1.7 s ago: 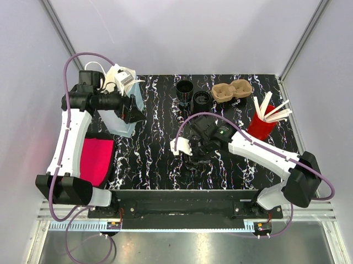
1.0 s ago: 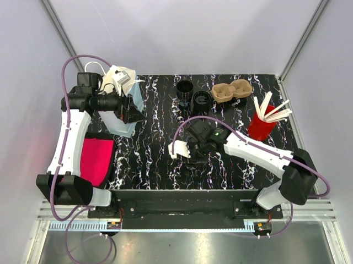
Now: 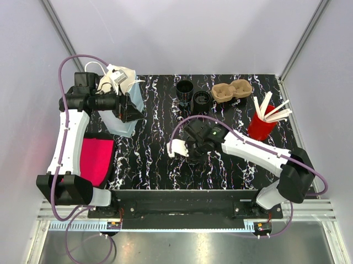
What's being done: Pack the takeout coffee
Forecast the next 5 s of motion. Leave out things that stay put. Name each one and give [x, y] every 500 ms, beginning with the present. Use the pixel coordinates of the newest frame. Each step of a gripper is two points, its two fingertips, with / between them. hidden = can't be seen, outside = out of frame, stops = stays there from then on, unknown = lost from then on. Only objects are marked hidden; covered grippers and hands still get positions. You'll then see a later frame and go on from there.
light blue paper bag: [121, 103] [121, 103] [121, 103] [121, 103] [123, 103] [132, 105] [160, 115] [172, 126] [181, 128] [185, 130] [185, 130]
black lidded coffee cup: [193, 155] [195, 133] [201, 125] [203, 123] [206, 121] [212, 112] [221, 102] [221, 89] [211, 90] [206, 93] [198, 110]
robot's left gripper: [136, 107]/[145, 116] [127, 100]/[139, 110] [115, 89]/[131, 100] [118, 92]/[132, 102] [130, 98]/[132, 99] [141, 106]/[141, 106] [156, 121]/[156, 121] [176, 135]/[176, 135] [191, 133]/[191, 133] [192, 130]/[196, 137] [189, 121]/[197, 139]
robot's right gripper: [193, 159]/[193, 159] [190, 135]/[190, 135] [200, 125]/[200, 125] [201, 123]/[201, 123] [203, 121]/[203, 121] [209, 112]/[209, 112] [218, 103]/[218, 103] [222, 87]/[222, 87] [211, 91]/[211, 91] [197, 98]/[197, 98] [193, 107]/[193, 107]

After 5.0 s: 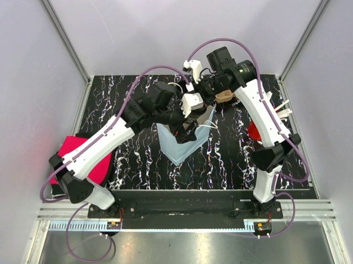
black lidded coffee cup: [197, 111] [197, 121] [197, 122] [197, 124] [198, 125] stops
robot's left gripper: [189, 120]/[197, 138] [174, 105]/[185, 124] [166, 101]/[179, 115] [162, 99]/[176, 110] [160, 99]/[172, 106] [159, 100]/[170, 105] [160, 101]/[169, 105] stops
robot's right gripper: [192, 108]/[192, 108] [194, 120]/[194, 120] [195, 121]/[195, 121] [196, 124]/[196, 124] [196, 125]/[196, 125] [198, 129]/[198, 129] stops

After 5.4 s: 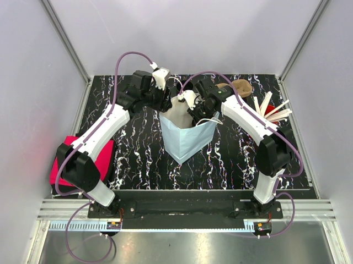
robot's right gripper: [198, 127]/[198, 127] [198, 127]/[198, 127] [198, 128]/[198, 128] [198, 128]/[198, 128] [198, 129]/[198, 129] [198, 129]/[198, 129] [197, 129]/[198, 128] [196, 131]/[199, 126] [195, 133]/[201, 123] [195, 133]/[203, 120] [194, 131]/[202, 116]

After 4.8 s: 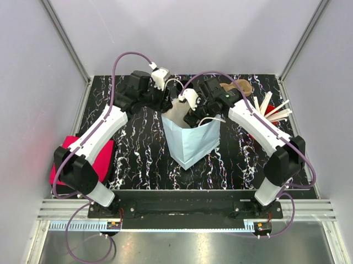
robot's left gripper: [163, 102]/[172, 105] [164, 102]/[172, 106] [169, 103]/[172, 105] [172, 106]/[174, 108] [173, 106]/[175, 108] [169, 105]/[171, 107] [162, 100]/[168, 106] [161, 101]/[171, 113] [164, 104]/[174, 116] [165, 104]/[175, 117] [167, 105]/[176, 118]
robot's right gripper: [194, 132]/[202, 117] [194, 130]/[202, 114] [194, 131]/[202, 116] [194, 124]/[203, 109] [194, 111]/[207, 96] [206, 95]/[223, 80] [237, 87]/[256, 78] [253, 96]/[266, 91] [260, 118]/[272, 114] [264, 118]/[266, 117] [265, 118]/[265, 118]

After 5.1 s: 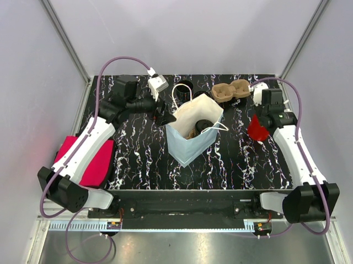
light blue paper bag: [193, 129] [193, 129] [193, 129] [194, 127] [196, 122] [200, 117] stops
black lidded coffee cup: [202, 129] [202, 129] [202, 129] [203, 129] [206, 127] [209, 124] [211, 123] hidden hidden hidden hidden
white wrapped straw: hidden hidden [270, 92] [262, 86] [252, 86] [235, 88] [215, 96] hidden hidden hidden hidden
robot's left gripper: [167, 106]/[176, 118] [169, 107]/[177, 118] [172, 109]/[175, 112] [176, 109]/[176, 109] [180, 98]/[180, 98] [187, 89]/[187, 89] [181, 85]/[191, 95] [154, 81]/[170, 95] [123, 95]/[141, 106] [118, 105]/[135, 115] [118, 110]/[135, 120]
robot's right gripper: [266, 118]/[266, 118] [274, 102]/[274, 102] [276, 88]/[276, 88] [271, 85]/[271, 85] [263, 85]/[263, 85] [251, 84]/[251, 84] [225, 95]/[225, 95] [207, 98]/[207, 98] [194, 102]/[194, 102] [189, 106]/[189, 106] [188, 107]/[188, 107]

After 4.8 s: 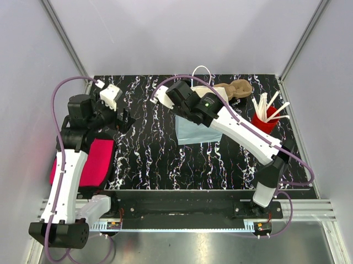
robot's right gripper: [188, 107]/[188, 107] [187, 110]/[189, 105] [185, 114]/[190, 100] [185, 113]/[193, 94] [189, 97]/[203, 77] [227, 81]/[246, 70] [223, 92]/[235, 86] [223, 98]/[228, 95] [225, 100]/[225, 100] [223, 105]/[223, 105] [222, 108]/[224, 108]

